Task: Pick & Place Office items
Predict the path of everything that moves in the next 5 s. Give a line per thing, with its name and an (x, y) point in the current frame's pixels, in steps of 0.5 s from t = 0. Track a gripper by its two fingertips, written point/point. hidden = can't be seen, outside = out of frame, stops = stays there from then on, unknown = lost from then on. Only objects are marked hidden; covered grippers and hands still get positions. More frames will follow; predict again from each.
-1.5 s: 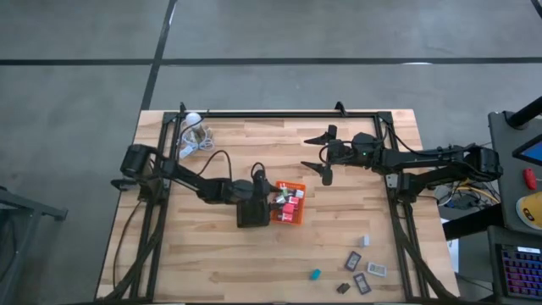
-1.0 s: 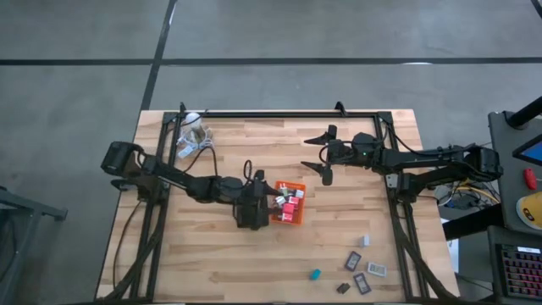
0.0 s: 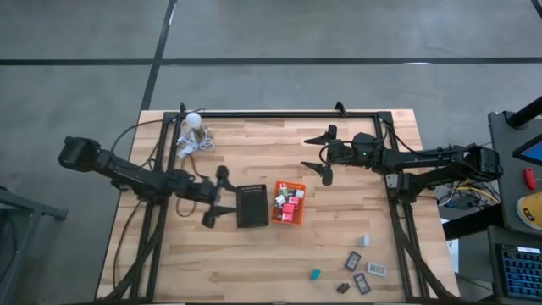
robot's left gripper: (245, 195)/(241, 211) (227, 191)/(223, 207) (221, 187)/(217, 203) (214, 170)/(216, 185) (212, 177)/(211, 192) stops
robot's right gripper: (301, 162)/(304, 142) (301, 162)/(304, 142) (301, 162)/(304, 142) (301, 162)/(304, 142) (301, 162)/(304, 142) (301, 162)/(304, 142) (301, 162)/(304, 142) (301, 161)/(303, 147) (301, 159)/(303, 144) (300, 160)/(303, 145) (304, 184)/(306, 164)

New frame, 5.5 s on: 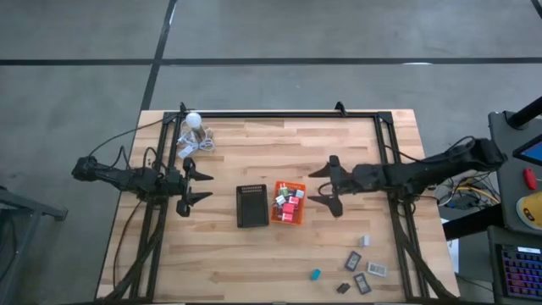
robot's right gripper: (308, 198)/(308, 177) (311, 209)/(312, 186) (304, 220)/(306, 196) (304, 249)/(303, 224) (321, 281)/(314, 255) (319, 285)/(313, 260) (322, 286)/(315, 261) (319, 289)/(312, 265) (318, 290)/(311, 267) (318, 288)/(310, 267) (316, 283)/(311, 270)

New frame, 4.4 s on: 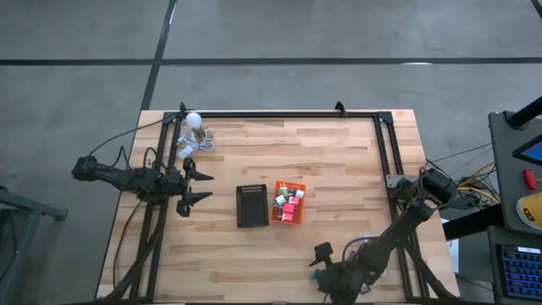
small teal block: (315, 274) (315, 275) (314, 276) (312, 276) (298, 261) (277, 236) hidden hidden hidden hidden hidden
robot's right gripper: (318, 289)/(310, 266) (316, 284)/(311, 269) (314, 281)/(311, 274) (313, 278)/(311, 275) (299, 275)/(298, 271) (276, 243)/(276, 239) (251, 210)/(252, 205) (249, 205)/(250, 201) (251, 211)/(252, 207) stops

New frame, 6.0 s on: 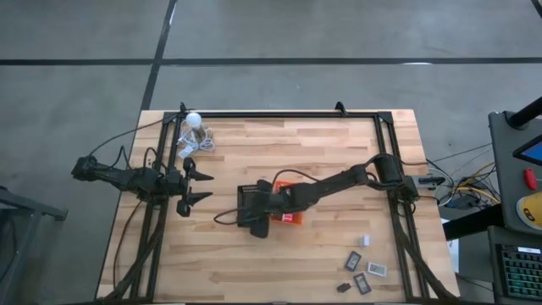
robot's right gripper: (245, 215)/(246, 207) (248, 220)/(250, 211) (263, 238)/(265, 228) (276, 247)/(281, 238) (281, 241)/(285, 232) (254, 260)/(255, 249) (273, 232)/(276, 222) (308, 231)/(311, 224) (343, 235)/(349, 232) (360, 239)/(368, 237) (361, 240)/(368, 239)

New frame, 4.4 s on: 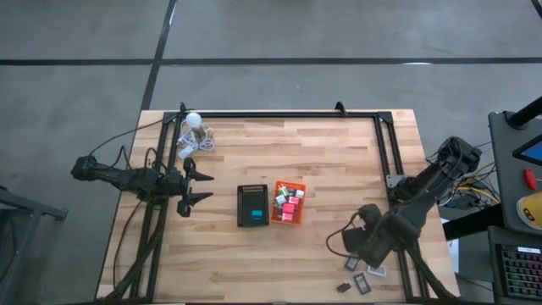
small white box: hidden hidden hidden (342, 246) (342, 246) (341, 248) (341, 248) (339, 247) (337, 240) (328, 237) (327, 235)
robot's right gripper: (358, 238)/(366, 236) (361, 239)/(369, 238) (362, 244)/(369, 243) (355, 241)/(362, 238) (342, 245)/(345, 238) (341, 248)/(343, 241) (342, 250)/(343, 242) (340, 251)/(341, 243) (338, 243)/(340, 235) (323, 240)/(327, 233) (322, 237)/(325, 230)

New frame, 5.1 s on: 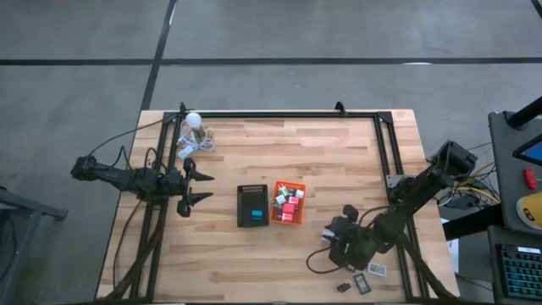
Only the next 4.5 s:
robot's right gripper: (323, 236)/(325, 229) (329, 245)/(330, 237) (328, 244)/(330, 236) (329, 246)/(331, 238) (330, 245)/(332, 237) (329, 246)/(331, 236) (329, 245)/(331, 235) (329, 245)/(330, 235) (328, 245)/(329, 234) (329, 240)/(331, 229)

